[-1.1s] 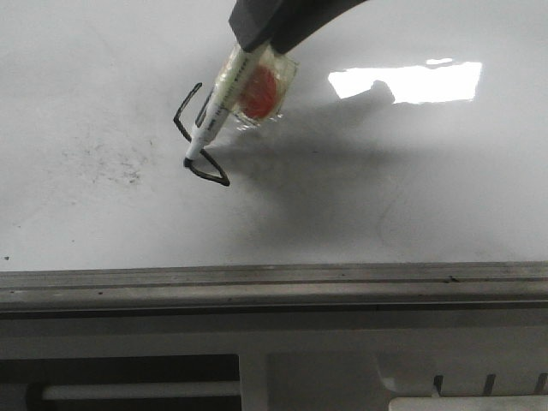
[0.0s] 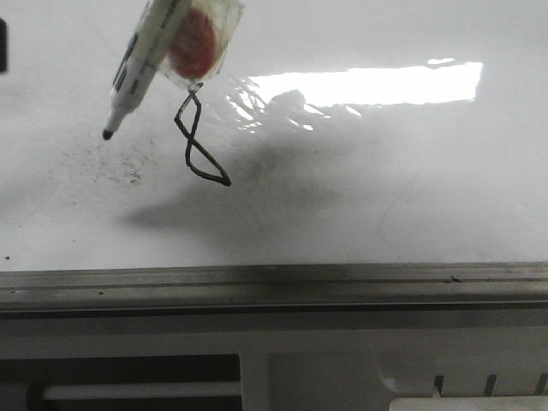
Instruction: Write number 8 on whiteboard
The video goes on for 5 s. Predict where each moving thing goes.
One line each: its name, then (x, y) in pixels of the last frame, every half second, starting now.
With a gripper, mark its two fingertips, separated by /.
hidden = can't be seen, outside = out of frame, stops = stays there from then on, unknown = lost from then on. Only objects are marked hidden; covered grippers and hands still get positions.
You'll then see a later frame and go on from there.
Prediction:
white marker with taped red magnet: (167, 31) (161, 86) (140, 86) (91, 96) (70, 116) (75, 127) (80, 137) stops
left gripper: (5, 67)/(3, 26) (162, 154)/(140, 101) (136, 135)/(120, 108) (94, 134)/(78, 119) (75, 141)/(58, 128) outside outside outside outside outside outside
right gripper: outside (164, 43)/(213, 45) (144, 30)/(222, 41) (110, 12)/(230, 35) (112, 11)/(231, 34) outside outside outside outside outside outside

